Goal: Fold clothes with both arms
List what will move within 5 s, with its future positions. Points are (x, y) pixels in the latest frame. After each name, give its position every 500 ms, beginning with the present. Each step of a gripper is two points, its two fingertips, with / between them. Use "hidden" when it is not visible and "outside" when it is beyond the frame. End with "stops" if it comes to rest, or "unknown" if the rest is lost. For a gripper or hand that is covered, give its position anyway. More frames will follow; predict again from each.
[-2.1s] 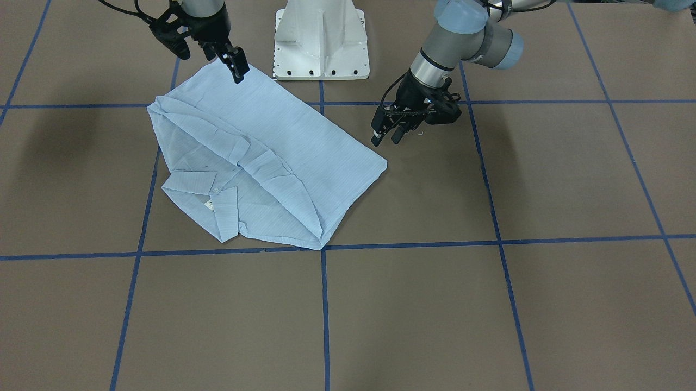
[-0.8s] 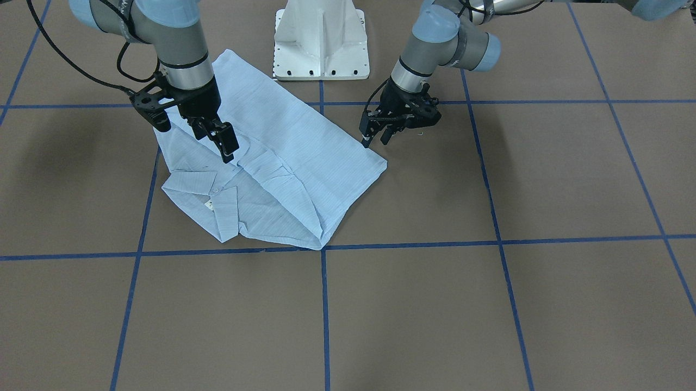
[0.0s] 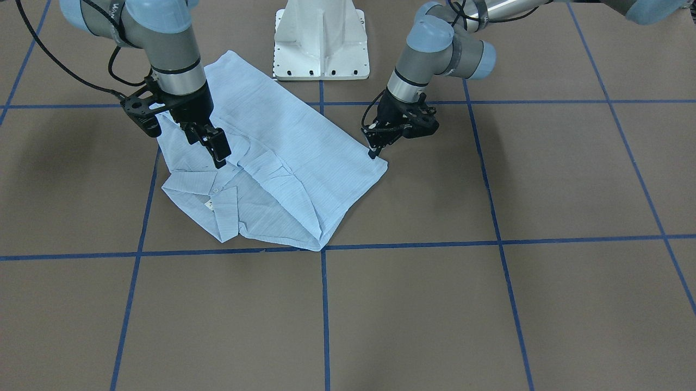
light blue collared shirt: (264, 160) (295, 195) (324, 229) (327, 239) stops
robot's left gripper: (371, 158)/(371, 158) (391, 208)/(391, 208) (406, 301)/(406, 301) (413, 322)/(395, 328) (453, 280)/(432, 282) (490, 248)/(470, 248) (494, 241)/(475, 242) stops
robot's right gripper: (221, 167)/(196, 145) (219, 167)/(194, 145) (222, 165)/(196, 144) (241, 159)/(214, 140) (285, 150)/(250, 139) (318, 139)/(281, 145) (325, 143)/(292, 154) (317, 141)/(287, 152) (316, 137)/(287, 149) (315, 137)/(286, 149) (300, 138)/(271, 148)

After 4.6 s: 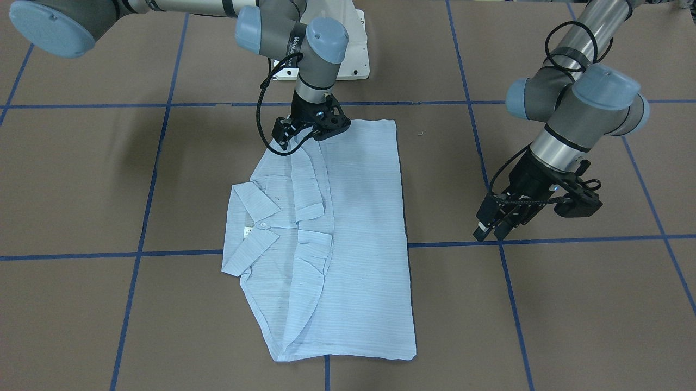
robot's left gripper: (496, 238)/(477, 239) (496, 238)/(477, 239) (496, 238)/(476, 238) (495, 238)/(476, 238) (491, 233)/(472, 233) (489, 229)/(470, 229) (490, 226)/(471, 225) (492, 223)/(472, 223) stops
robot's right gripper: (313, 137)/(284, 149) (293, 138)/(264, 149) (261, 144)/(230, 155) (232, 142)/(198, 154) (278, 158)/(243, 169) (290, 173)/(256, 183) (289, 183)/(254, 193) (245, 198)/(208, 209) (265, 175)/(226, 174) (294, 152)/(269, 135) (296, 137)/(281, 117)

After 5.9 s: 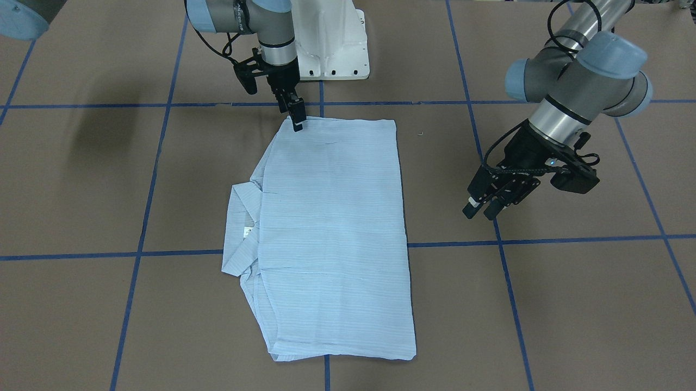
robot's left gripper: (486, 218)/(466, 216) (486, 218)/(467, 216) (486, 217)/(466, 215) (486, 217)/(466, 215) (486, 217)/(466, 215) (451, 201)/(433, 202) (388, 145)/(371, 147) (386, 126)/(371, 130) stops
robot's right gripper: (298, 131)/(285, 114) (297, 133)/(285, 116) (298, 135)/(285, 118) (300, 135)/(292, 124) (300, 132)/(300, 132) (296, 131)/(296, 130) (286, 128)/(286, 127) stops

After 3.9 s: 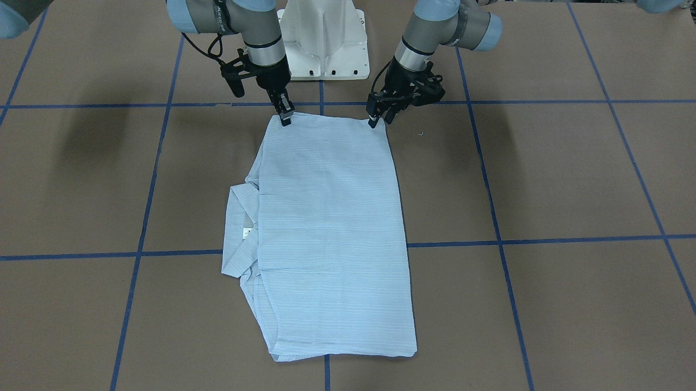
robot's left gripper: (386, 124)/(370, 127) (384, 122)/(370, 126) (383, 123)/(371, 126) (377, 125)/(377, 125) (370, 110)/(370, 110) (365, 62)/(365, 62) (366, 101)/(365, 101) (381, 184)/(381, 184) (397, 240)/(396, 240) (403, 265)/(403, 265) (409, 279)/(409, 279)
robot's right gripper: (286, 126)/(286, 125) (285, 126)/(285, 125) (285, 125)/(285, 125) (285, 125)/(285, 124) (285, 119)/(285, 118) (277, 92)/(277, 92) (277, 121)/(277, 121) (288, 200)/(287, 200) (289, 256)/(289, 255) (285, 271)/(285, 270) (286, 281)/(285, 280)

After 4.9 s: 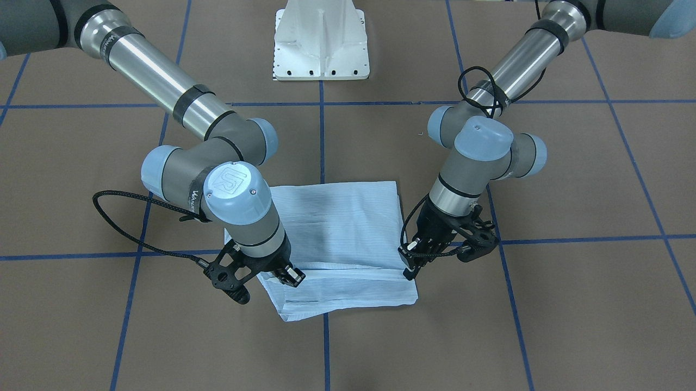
robot's left gripper: (408, 278)/(408, 278) (417, 286)/(414, 287) (442, 290)/(419, 297) (472, 280)/(445, 279) (583, 262)/(551, 252) (679, 228)/(645, 216) outside/(695, 185) outside/(693, 156) outside/(688, 152) stops
robot's right gripper: (285, 280)/(284, 279) (295, 291)/(285, 283) (279, 315)/(246, 293) (200, 316)/(163, 299) (83, 286)/(45, 277) outside outside outside outside outside outside

